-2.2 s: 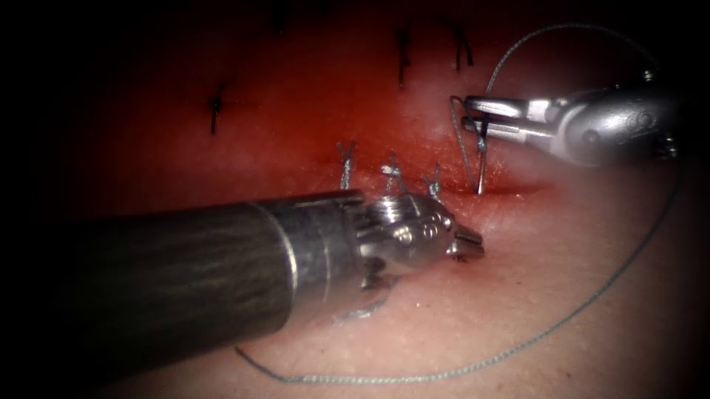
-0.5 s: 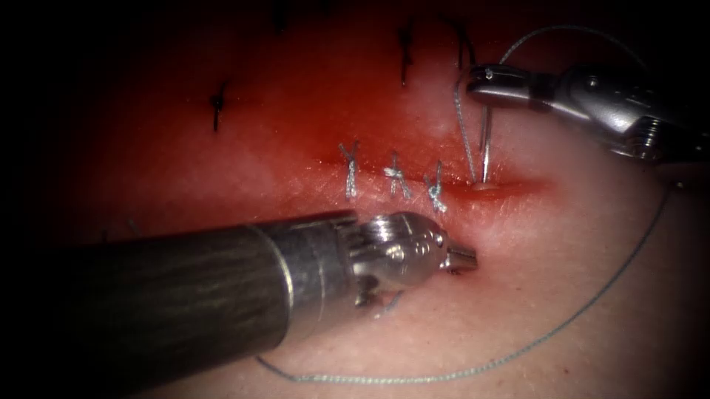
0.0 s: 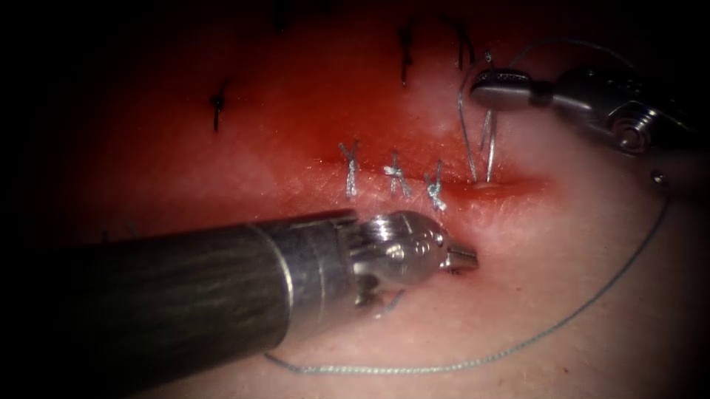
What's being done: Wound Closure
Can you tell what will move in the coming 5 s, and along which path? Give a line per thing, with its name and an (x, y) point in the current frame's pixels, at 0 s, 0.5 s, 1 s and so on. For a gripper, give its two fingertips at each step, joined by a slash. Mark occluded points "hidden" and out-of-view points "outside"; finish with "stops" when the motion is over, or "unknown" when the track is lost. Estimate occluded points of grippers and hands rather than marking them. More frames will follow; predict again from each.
curved suture needle: (488, 146) (488, 147) (472, 162) (472, 183) (476, 184) (483, 171) (478, 196) (466, 247) (446, 298) (418, 306) (362, 290)
long grey suture thread: (537, 217) (537, 221) (526, 221) (523, 220) (521, 217) (521, 215) (521, 218) (520, 218) (492, 226) (477, 228) (458, 223)
left gripper: (476, 255)/(477, 265) (476, 255)/(477, 265) (437, 254)/(438, 264) (432, 235)/(432, 258) (447, 219)/(445, 258) (490, 213)/(488, 254) (509, 229)/(509, 252) (499, 274)/(497, 296) (483, 346)/(476, 375) (464, 362)/(457, 398) (419, 335)/(415, 378)
right gripper: (475, 79)/(472, 93) (477, 86)/(474, 98) (456, 115)/(453, 124) (456, 148)/(458, 165) (479, 152)/(489, 174) (517, 131)/(533, 153) (517, 146)/(534, 179) (510, 169)/(531, 222) (480, 198)/(500, 271) (449, 196)/(461, 268) (460, 224)/(462, 247)

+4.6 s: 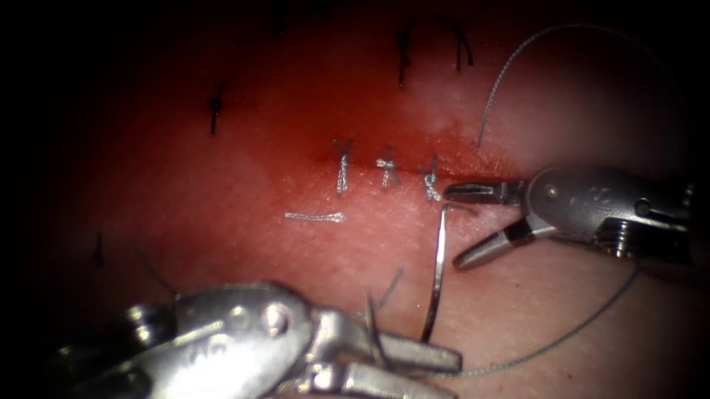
curved suture needle: (413, 306) (349, 286) (285, 221) (229, 172) (205, 155) (218, 144) (214, 133) (212, 131) (218, 131) stops
long grey suture thread: (477, 227) (453, 222) (440, 239) (424, 248) (412, 246) (401, 253) (397, 242) (397, 215) (390, 219) (378, 228) (385, 213)
frayed grey thread scrap: (371, 303) (371, 303) (371, 303) (371, 303) (371, 303) (371, 303) (371, 303) (371, 302) (387, 321) (399, 326) (413, 302)
left gripper: (460, 361)/(455, 398) (408, 328)/(405, 372) (344, 254)/(343, 294) (288, 199)/(289, 237) (264, 181)/(266, 217) (275, 166)/(278, 200) (269, 155)/(273, 187) (267, 153)/(272, 184) (272, 152)/(277, 183) stops
right gripper: (445, 193)/(455, 264) (464, 232)/(464, 243) (433, 255)/(439, 308) (434, 238)/(442, 315) (460, 197)/(463, 241) (426, 280)/(425, 295) (445, 261)/(448, 318) (459, 197)/(460, 260) (448, 252)/(446, 280) (419, 318)/(418, 345) (468, 216)/(467, 287)

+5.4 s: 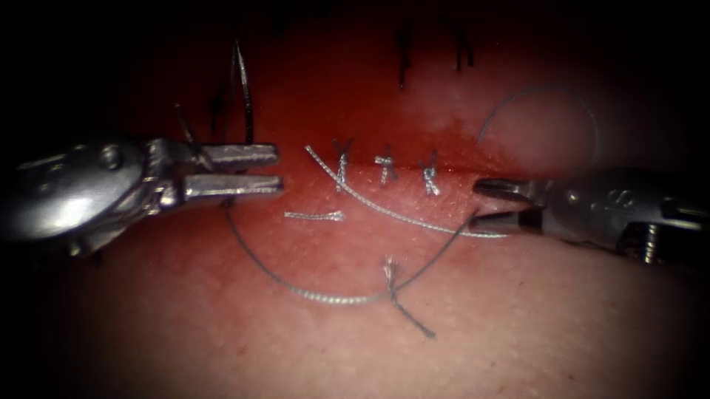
long grey suture thread: (388, 186) (388, 177) (356, 214) (333, 232) (336, 230) (338, 228) (338, 234) (335, 211) (306, 223) (278, 235) (278, 235)
frayed grey thread scrap: (404, 300) (404, 300) (404, 300) (404, 300) (412, 303) (420, 306) (407, 305) (409, 305) (417, 311) (426, 317) (426, 319)
left gripper: (276, 153)/(282, 184) (282, 156)/(287, 187) (280, 154)/(284, 185) (276, 153)/(282, 184) (278, 152)/(284, 183) (281, 152)/(286, 182) (277, 152)/(283, 182) (280, 153)/(285, 183) (278, 151)/(284, 181) (277, 149)/(282, 180) (272, 140)/(278, 170)
right gripper: (473, 186)/(469, 224) (458, 202)/(457, 214) (437, 307)/(436, 324) (451, 262)/(456, 321) (470, 212)/(472, 247) (488, 162)/(488, 172) (460, 209)/(459, 256) (449, 206)/(447, 219) (417, 271)/(416, 293) (384, 335)/(385, 367) (420, 281)/(426, 336)

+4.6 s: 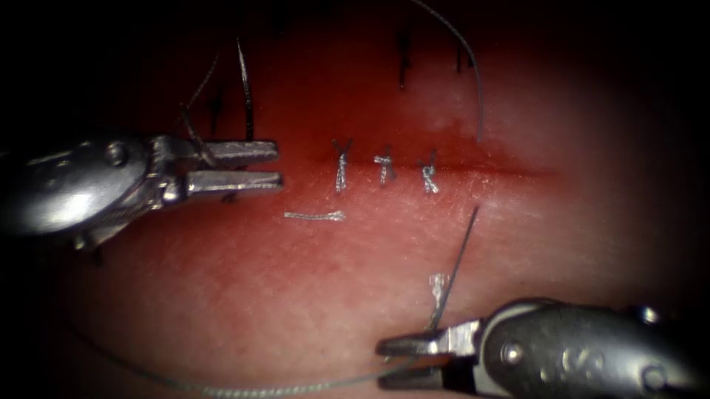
curved suture needle: (225, 130) (223, 118) (220, 107) (219, 101) (217, 95) (217, 79) (219, 77) (231, 92) (245, 110) (259, 127) (287, 133)
long grey suture thread: (272, 237) (280, 235) (285, 233) (282, 236) (278, 238) (274, 234) (271, 228) (269, 223) (268, 217) (267, 212) (264, 202)
left gripper: (276, 149)/(282, 180) (271, 138)/(277, 168) (267, 128)/(272, 157) (265, 122)/(270, 150) (262, 115)/(268, 142) (257, 99)/(263, 121) (258, 97)/(264, 116) (257, 97)/(267, 132) (256, 96)/(271, 152) (254, 94)/(274, 171) (197, 81)/(227, 180)
right gripper: (377, 348)/(378, 381) (431, 264)/(438, 325) (471, 202)/(483, 280) (460, 232)/(466, 282) (449, 262)/(449, 283) (483, 220)/(489, 297) (485, 106)/(470, 174) (478, 75)/(461, 124) (470, 68)/(459, 102) (463, 61)/(457, 80) (497, 58)/(485, 98)

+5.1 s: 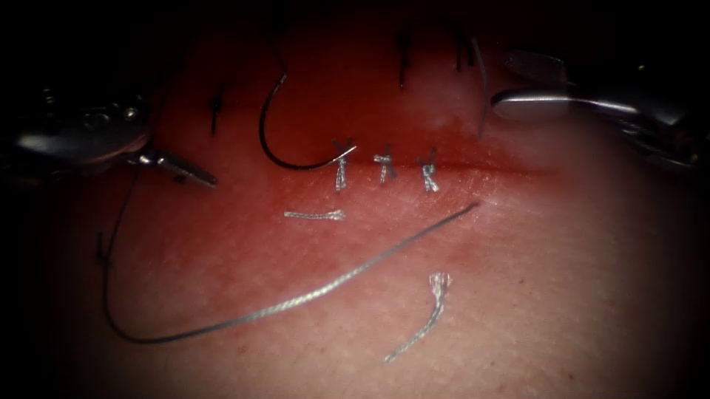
long grey suture thread: (264, 199) (264, 199) (267, 185) (270, 170) (291, 132) (330, 120) (359, 114) (357, 116) (364, 114) (367, 114) (363, 120)
short black thread scrap: (102, 249) (102, 249) hidden hidden hidden hidden (242, 191) (250, 221) (250, 221) hidden hidden
left gripper: (183, 78)/(215, 182) (179, 223)/(172, 380) (173, 242)/(168, 343) (168, 260)/(163, 306) (206, 203)/(205, 217) (297, 149)/(297, 164) (372, 109)/(373, 123) (383, 95)/(386, 106) (396, 103)/(398, 112) (411, 139)/(414, 148) (402, 144)/(405, 154)
right gripper: (506, 58)/(491, 103) (543, 84)/(548, 160) (535, 89)/(541, 167) (527, 94)/(534, 174) (524, 90)/(532, 176) (495, 101)/(499, 149) (454, 111)/(456, 126) (384, 106)/(385, 122) (347, 87)/(347, 105) (389, 53)/(387, 71) (408, 69)/(409, 101)

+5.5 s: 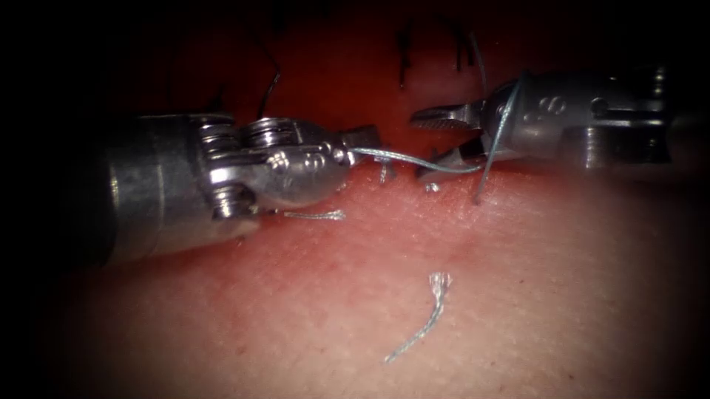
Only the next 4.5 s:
long grey suture thread: (355, 129) (361, 124) (361, 122) (363, 125) (357, 129) (361, 133) (366, 126) (364, 118) stops
left gripper: (376, 130)/(380, 142) (404, 86)/(407, 98) (398, 84)/(402, 95) (411, 124)/(415, 135) (427, 161)/(432, 171) (442, 174)/(446, 184) (463, 152)/(467, 161) (463, 130)/(467, 140) stops
right gripper: (410, 119)/(417, 173) (396, 190)/(419, 236) (392, 183)/(418, 233) (399, 120)/(417, 171) (417, 83)/(423, 149) (458, 93)/(442, 145) (484, 73)/(463, 104) (477, 61)/(452, 94) (471, 57)/(447, 86) (454, 68)/(448, 75)

